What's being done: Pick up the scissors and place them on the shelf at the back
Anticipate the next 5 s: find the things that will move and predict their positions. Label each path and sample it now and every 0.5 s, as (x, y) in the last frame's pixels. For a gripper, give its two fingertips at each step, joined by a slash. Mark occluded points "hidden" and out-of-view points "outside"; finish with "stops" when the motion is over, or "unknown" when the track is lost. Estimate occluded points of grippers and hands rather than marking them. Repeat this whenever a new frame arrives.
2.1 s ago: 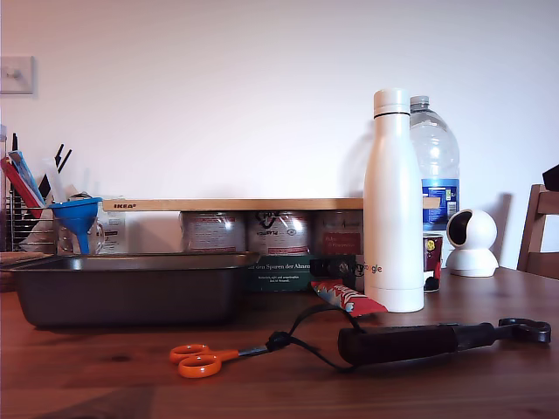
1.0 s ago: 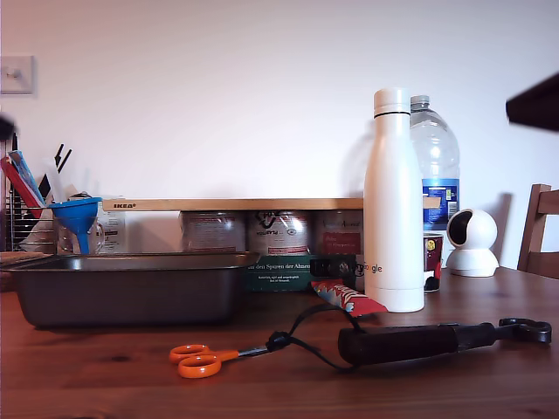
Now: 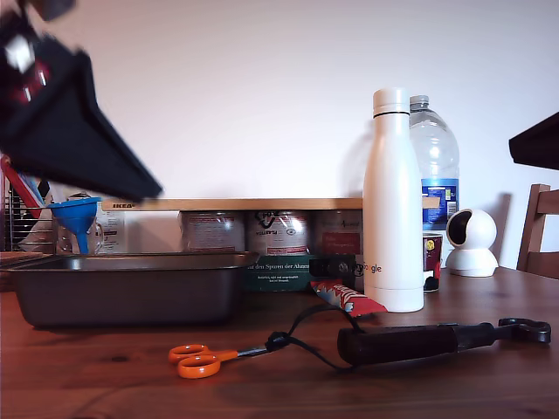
left gripper: (157, 197)/(162, 189) (173, 273)/(179, 265) (190, 321)/(196, 313) (198, 343)/(205, 336) (201, 342)/(208, 334) (199, 341)/(207, 333) (201, 369)/(203, 361) (205, 366)/(208, 358) stops

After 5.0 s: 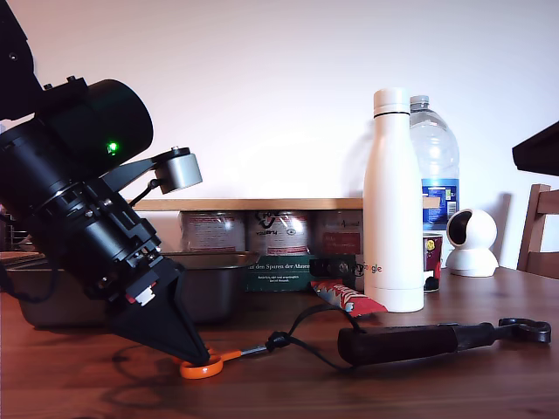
orange-handled scissors: (217, 358) (204, 358) (212, 299) (204, 250) (202, 216) (202, 170) (205, 145) (215, 141) (223, 143) (221, 163) (218, 182)
left gripper: (204, 365)/(208, 357) (188, 364)/(193, 356) (198, 302)/(204, 295) (192, 254)/(197, 248) (191, 220)/(196, 215) (191, 175)/(196, 169) (196, 149)/(201, 144) (207, 144)/(213, 140) (216, 144)/(221, 141) (214, 164)/(219, 161) (211, 183)/(217, 181)

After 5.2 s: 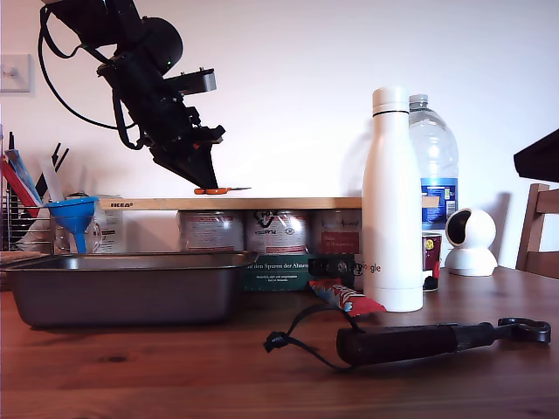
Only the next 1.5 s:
left gripper: (211, 191)/(217, 189) (204, 189)/(220, 190) (211, 146)/(219, 145) (218, 94)/(223, 90)
right gripper: (520, 176)/(514, 155) (520, 176)/(514, 155) (519, 171)/(514, 154) (528, 131)/(524, 114)

